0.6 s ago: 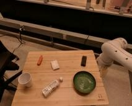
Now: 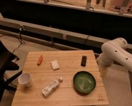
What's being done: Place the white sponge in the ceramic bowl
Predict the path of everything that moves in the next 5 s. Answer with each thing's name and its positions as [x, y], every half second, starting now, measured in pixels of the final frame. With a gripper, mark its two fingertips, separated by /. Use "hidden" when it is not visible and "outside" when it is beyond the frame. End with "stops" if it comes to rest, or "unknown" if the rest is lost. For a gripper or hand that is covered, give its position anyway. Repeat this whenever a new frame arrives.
robot's right gripper: [102, 77]/[98, 62] [102, 77]/[98, 62] [102, 77]/[98, 62] [101, 77]/[97, 62] [100, 77]/[96, 62] [99, 77]/[95, 62] [97, 77]/[93, 62] [96, 77]/[91, 62] [94, 77]/[88, 62] [92, 77]/[85, 62] [91, 76]/[82, 62]

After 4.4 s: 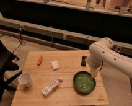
robot's right gripper: [93, 77]/[86, 62] [91, 76]/[83, 62] [88, 76]/[79, 62] [87, 75]/[76, 63] [84, 74]/[72, 63] [81, 73]/[68, 64] [78, 72]/[64, 65] [75, 72]/[61, 65] [72, 71]/[58, 66] [71, 70]/[56, 66] [70, 70]/[54, 67]

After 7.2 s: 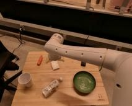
robot's right gripper: [63, 62]/[49, 63] [63, 61]/[49, 63] [63, 60]/[50, 62] [62, 61]/[50, 63] [63, 62]/[50, 64] [62, 62]/[49, 64] [61, 64]/[49, 66] [61, 63]/[48, 66] [60, 65]/[48, 67] stops

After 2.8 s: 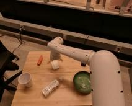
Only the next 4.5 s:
robot's right gripper: [62, 63]/[49, 65] [61, 63]/[49, 66] [61, 65]/[48, 67] [60, 65]/[48, 67] [60, 66]/[49, 68] [61, 66]/[49, 69] [60, 66]/[49, 69] stops

